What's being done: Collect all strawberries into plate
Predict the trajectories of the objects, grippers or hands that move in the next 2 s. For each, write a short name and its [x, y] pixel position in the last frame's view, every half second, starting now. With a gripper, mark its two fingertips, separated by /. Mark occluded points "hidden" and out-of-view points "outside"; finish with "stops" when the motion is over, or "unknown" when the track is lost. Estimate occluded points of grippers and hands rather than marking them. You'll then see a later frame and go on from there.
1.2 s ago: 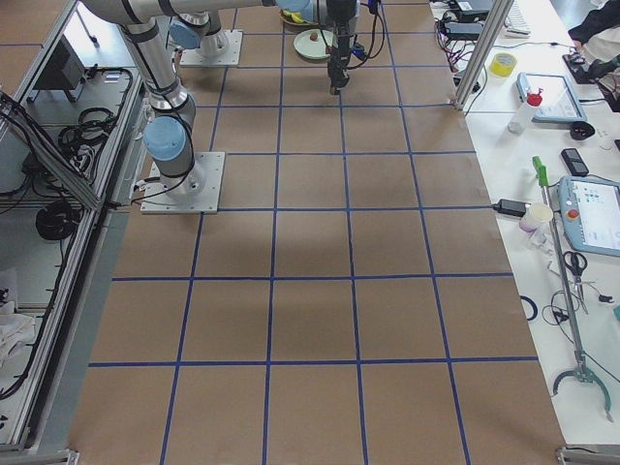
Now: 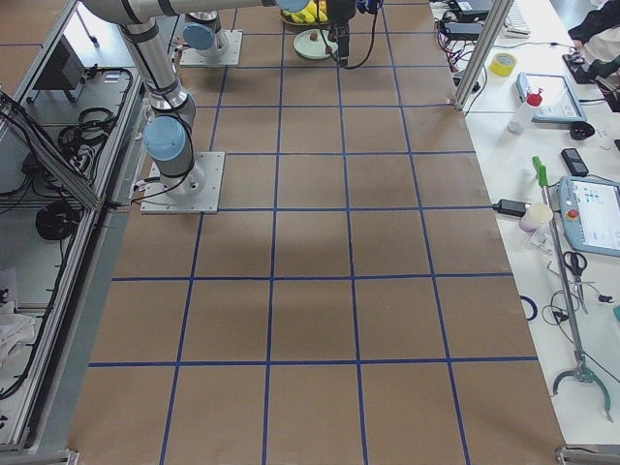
robot's left gripper: [321, 36]/[323, 41] [317, 34]/[319, 40] [323, 20]/[330, 34] outside/[345, 11] outside

